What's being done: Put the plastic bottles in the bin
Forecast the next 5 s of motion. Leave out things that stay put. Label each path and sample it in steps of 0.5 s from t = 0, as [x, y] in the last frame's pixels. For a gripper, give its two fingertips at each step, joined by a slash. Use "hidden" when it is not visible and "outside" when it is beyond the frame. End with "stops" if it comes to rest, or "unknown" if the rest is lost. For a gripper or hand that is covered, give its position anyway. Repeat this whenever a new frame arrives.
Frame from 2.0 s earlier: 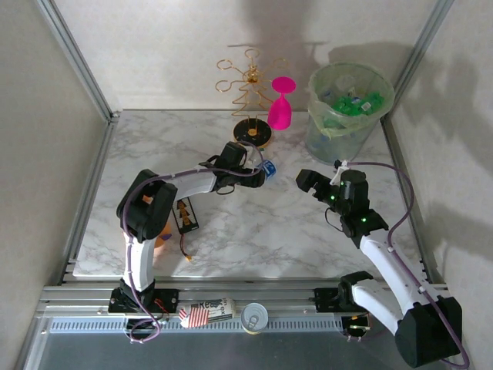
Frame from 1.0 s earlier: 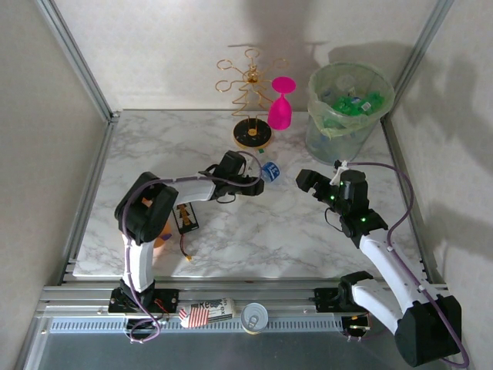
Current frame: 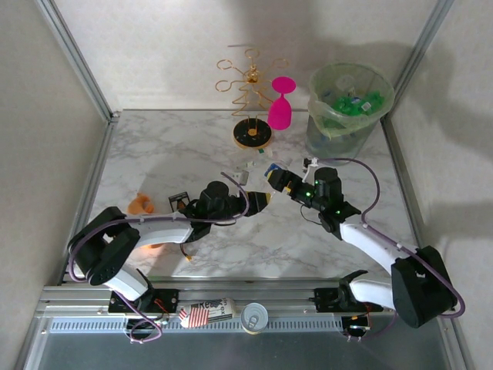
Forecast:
clear bottle with blue label: [273, 177] [277, 178] [279, 177] [317, 126] [346, 86] [341, 76] [335, 77] [336, 87] [340, 98] stops
robot's left gripper: [258, 195]/[268, 196] [261, 198]/[271, 200] [251, 190]/[268, 193] [225, 187]/[246, 187] [210, 195]/[231, 192] [203, 197]/[224, 193] [196, 198]/[217, 193] [193, 195]/[215, 190] [201, 174]/[224, 171] [211, 162]/[235, 161] [222, 148]/[245, 151]
robot's right gripper: [269, 176]/[283, 184] [266, 176]/[276, 182] [268, 173]/[278, 178] [307, 115]/[322, 118] [345, 72]/[358, 81] [343, 57]/[353, 69] [337, 60]/[351, 77] [348, 63]/[366, 83] [336, 87]/[359, 101] [298, 160]/[319, 169] [295, 175]/[314, 184]

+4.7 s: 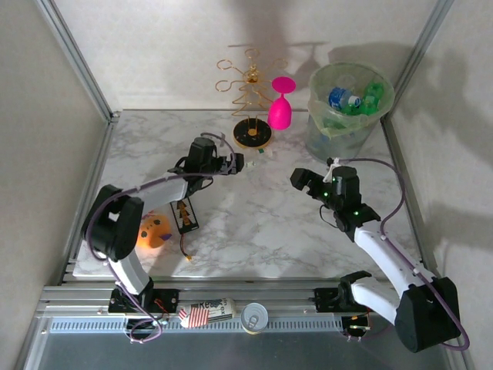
clear bottle with green neck label: [250, 159] [250, 159] [249, 158] [249, 157] [250, 157] [252, 157] [252, 157] [249, 148] [252, 152] [257, 163] [262, 167]
robot's left gripper: [216, 156]/[240, 158] [227, 147]/[249, 151] [231, 157]/[252, 161] [229, 165]/[249, 169] [231, 151]/[252, 158] [239, 159]/[257, 167] [244, 164]/[255, 170] [242, 162]/[254, 166] [241, 163]/[252, 167] [250, 174]/[262, 179] [253, 180]/[265, 187]
robot's right gripper: [294, 173]/[314, 182] [295, 175]/[315, 183] [296, 175]/[316, 183] [296, 174]/[315, 183] [297, 174]/[316, 183] [296, 174]/[316, 183] [297, 175]/[317, 184] [295, 173]/[313, 182] [275, 169]/[288, 175] [252, 170]/[264, 174] [254, 169]/[261, 172]

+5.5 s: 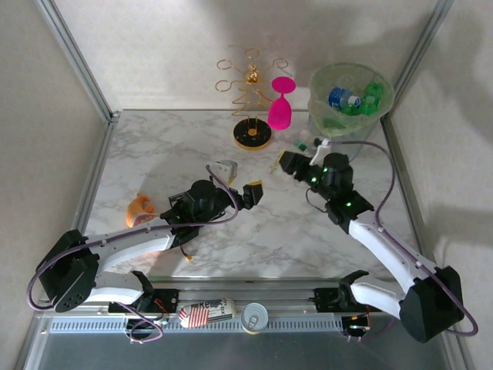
clear bottle with green neck label: [290, 153] [330, 92] [337, 71] [336, 72] [337, 76] [339, 78] stops
robot's left gripper: [237, 173]/[260, 182] [213, 182]/[238, 184] [192, 193]/[216, 191] [184, 193]/[207, 188] [183, 192]/[206, 187] [177, 190]/[200, 183] [160, 185]/[184, 176] [133, 187]/[158, 172] [114, 198]/[137, 178] [123, 192]/[149, 178] [130, 183]/[156, 173]
robot's right gripper: [282, 154]/[292, 156] [340, 76]/[352, 84] [333, 62]/[342, 72] [332, 62]/[344, 76] [341, 67]/[355, 83] [353, 70]/[373, 86] [322, 136]/[346, 144] [321, 173]/[347, 177] [322, 178]/[348, 180] stops

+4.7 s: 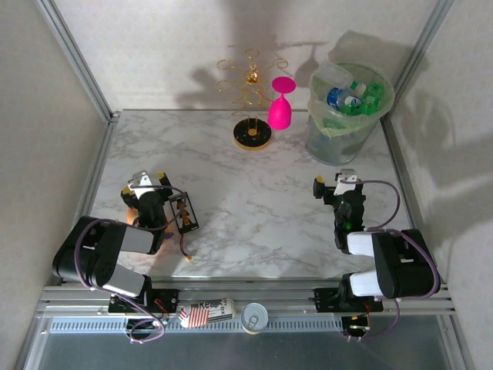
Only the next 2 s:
robot's right gripper: [321, 177]/[348, 178] [319, 177]/[346, 177] [330, 177]/[356, 180] [334, 177]/[360, 181] [334, 176]/[361, 182]

